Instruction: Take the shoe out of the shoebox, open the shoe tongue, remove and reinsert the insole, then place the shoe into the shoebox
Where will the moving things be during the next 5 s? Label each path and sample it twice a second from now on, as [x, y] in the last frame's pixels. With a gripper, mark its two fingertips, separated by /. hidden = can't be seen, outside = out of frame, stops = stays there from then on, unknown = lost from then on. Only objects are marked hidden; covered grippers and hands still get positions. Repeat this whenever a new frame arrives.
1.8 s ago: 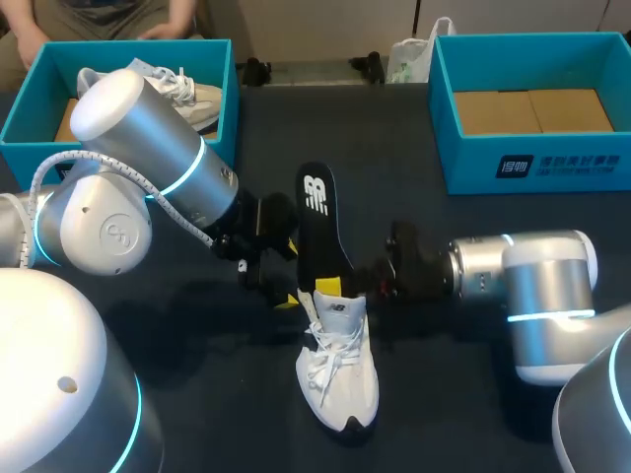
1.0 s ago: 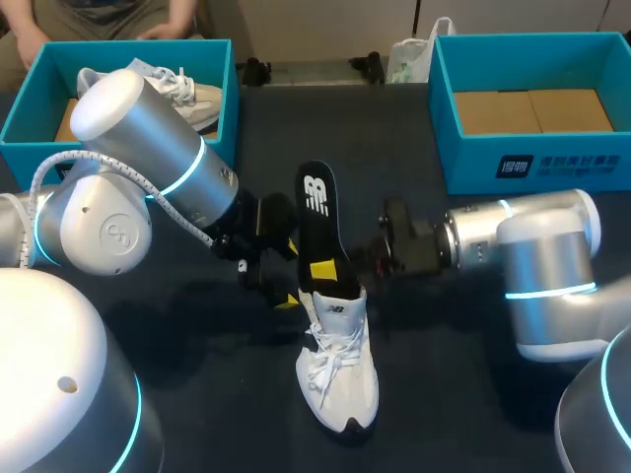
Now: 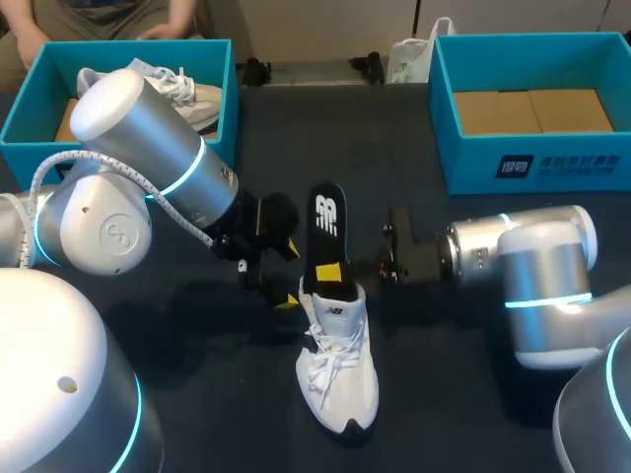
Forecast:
black insole: [330, 273] [330, 286] [333, 283] [333, 283] [333, 291] [332, 312] [330, 312] [332, 314] [333, 323] [334, 332] [335, 337]
robot's right gripper: [317, 276]/[317, 275] [314, 290]/[314, 288] [310, 278]/[311, 274] [314, 258]/[315, 256] [317, 270]/[317, 269] [312, 292]/[313, 292] [311, 275]/[314, 271] [318, 266]/[318, 266] [315, 292]/[315, 292] [311, 281]/[314, 277] [316, 273]/[317, 273]

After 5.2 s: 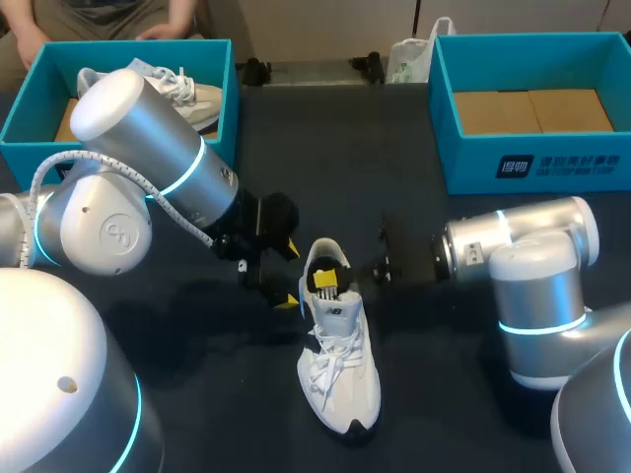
robot's left gripper: [293, 261]/[293, 303] [293, 261]/[293, 303] [293, 261]/[293, 303] [293, 261]/[293, 303] [293, 261]/[293, 303] [292, 258]/[291, 300] [249, 210]/[237, 253] [180, 146]/[161, 189] [171, 138]/[151, 182] stops
robot's right gripper: [315, 284]/[316, 284] [306, 288]/[311, 285] [314, 274]/[315, 274] [309, 290]/[312, 289] [313, 274]/[320, 271] [330, 256]/[336, 255] [362, 221]/[370, 222] [363, 190]/[363, 190] [358, 195]/[358, 195] [326, 231]/[326, 231] [326, 235]/[326, 235]

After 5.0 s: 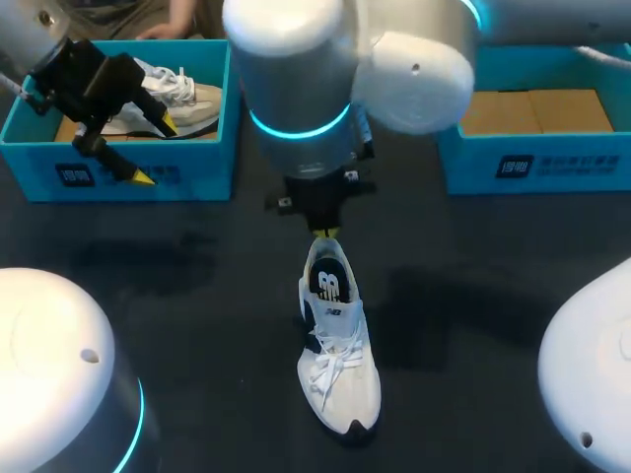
robot's right gripper: [326, 235]/[326, 235] [322, 253]/[322, 253] [320, 274]/[320, 274] [328, 281]/[328, 281] [348, 299]/[348, 299] [342, 304]/[342, 304] [331, 298]/[331, 298] [329, 302]/[329, 302] [331, 287]/[331, 287] [329, 296]/[329, 296] [327, 293]/[332, 292]

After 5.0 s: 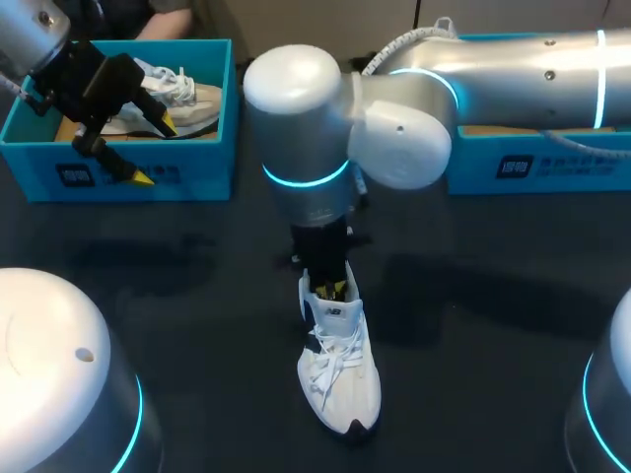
robot's right gripper: [327, 293]/[332, 292] [311, 308]/[353, 296] [307, 318]/[359, 301] [306, 315]/[358, 297] [303, 327]/[358, 311] [304, 354]/[363, 341] [307, 367]/[368, 355] [319, 388]/[358, 378] [332, 358]/[344, 355] [325, 326]/[341, 322] [332, 306]/[347, 301]

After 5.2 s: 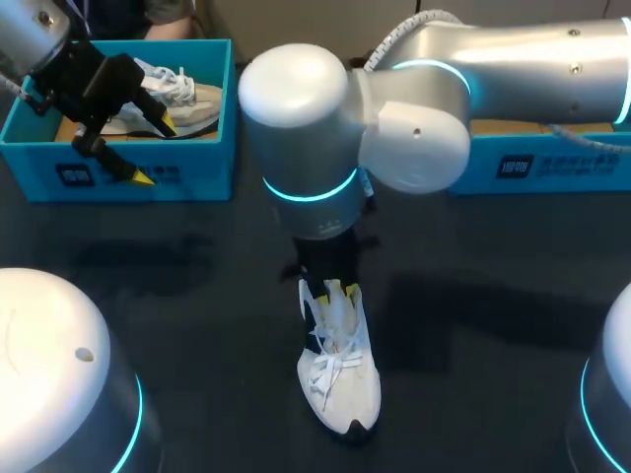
white sneaker: [338, 338] [338, 338] [338, 338] [338, 338] [338, 338] [338, 338] [338, 338] [338, 338] [339, 339] [350, 323] [375, 293]
black insole: hidden hidden [336, 340] [336, 340] [336, 340] [336, 340] [336, 340] [336, 340] [337, 341] [348, 325] [373, 295]
robot's right gripper: [327, 301]/[343, 295] [336, 295]/[350, 288] [329, 256]/[347, 231] [335, 260]/[341, 209] [344, 259]/[344, 212] [332, 262]/[333, 218] [327, 268]/[325, 225] [328, 279]/[326, 237] [328, 269]/[327, 254] [339, 250]/[339, 243] [377, 200]/[378, 192]

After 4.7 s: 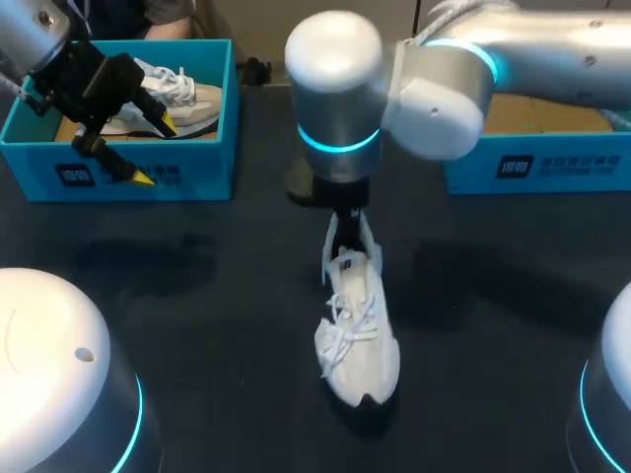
white sneaker: [357, 311] [387, 281] [457, 207] [520, 139] [562, 99] [587, 69] [598, 48] [586, 59] [574, 58] [562, 47] [556, 51]
black insole: [355, 313] [385, 283] hidden hidden hidden hidden hidden hidden hidden hidden hidden
robot's right gripper: [353, 229]/[353, 221] [384, 196]/[384, 189] [431, 138]/[431, 130] [514, 47]/[513, 39] [527, 29]/[525, 21] outside outside outside [613, 8]/[619, 2] outside outside

